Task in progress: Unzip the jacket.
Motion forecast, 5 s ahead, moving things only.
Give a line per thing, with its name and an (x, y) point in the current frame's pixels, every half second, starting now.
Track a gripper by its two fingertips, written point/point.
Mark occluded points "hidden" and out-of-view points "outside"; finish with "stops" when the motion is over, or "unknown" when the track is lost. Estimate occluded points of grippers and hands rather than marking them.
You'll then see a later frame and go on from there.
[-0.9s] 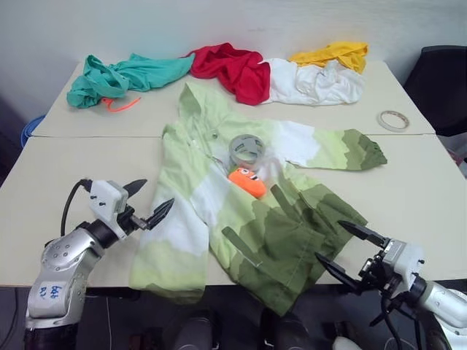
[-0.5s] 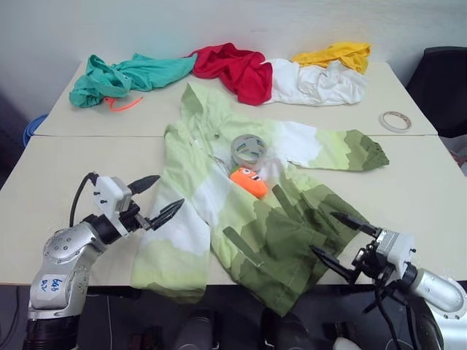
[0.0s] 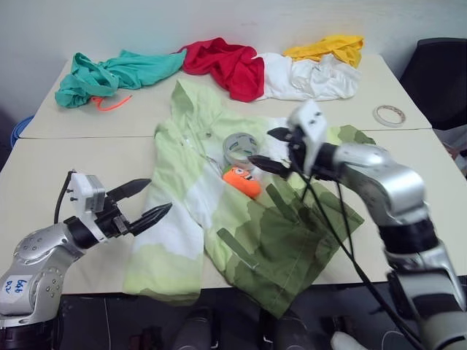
green and white hooded jacket: (244, 201) (244, 201) (244, 201) (244, 201) (244, 201) (244, 201) (244, 201) (244, 201) (239, 201) (229, 197) (227, 205)
clear packing tape roll: (247, 151) (261, 137) (275, 123) (335, 125) (393, 162) hidden (439, 191) (439, 191) (429, 184) (429, 184) hidden
orange carrot plush zipper pull: (247, 182) (246, 179) (245, 177) (244, 176) (244, 176) (244, 176) (251, 176) (251, 176) (264, 180) (263, 180) (258, 199)
left gripper: (152, 179)/(173, 203) (157, 178)/(178, 202) (163, 178)/(184, 201) (159, 177)/(180, 200) (143, 176)/(164, 197) (123, 171)/(145, 188) (147, 144)/(166, 148) (189, 155)/(192, 155) (175, 184)/(177, 186) (157, 210)/(159, 211) (129, 238)/(142, 243)
right gripper: (267, 132)/(247, 158) (266, 127)/(254, 143) (265, 122)/(260, 128) (322, 119)/(314, 126) (385, 133)/(366, 151) (368, 170)/(351, 197) (334, 198)/(321, 219) (328, 217)/(325, 219) (349, 188)/(347, 191) (323, 136)/(322, 139) (345, 137)/(332, 151)

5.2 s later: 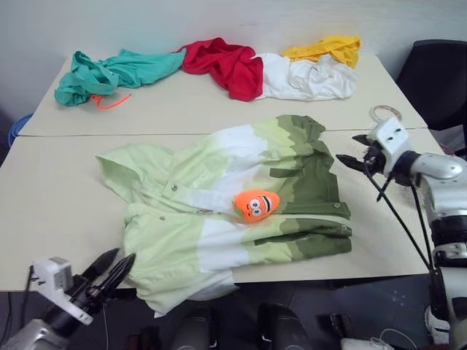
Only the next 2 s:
orange carrot plush zipper pull: (256, 205) (254, 205) (280, 204) (365, 203) (424, 170)
left gripper: (120, 248)/(136, 253) (117, 199)/(135, 222) (197, 195)/(198, 226) (185, 197)/(190, 225) (187, 195)/(194, 223)
right gripper: (352, 137)/(336, 155) (304, 166)/(298, 199) (290, 192)/(289, 215) (376, 204)/(375, 210) (435, 172)/(434, 177)

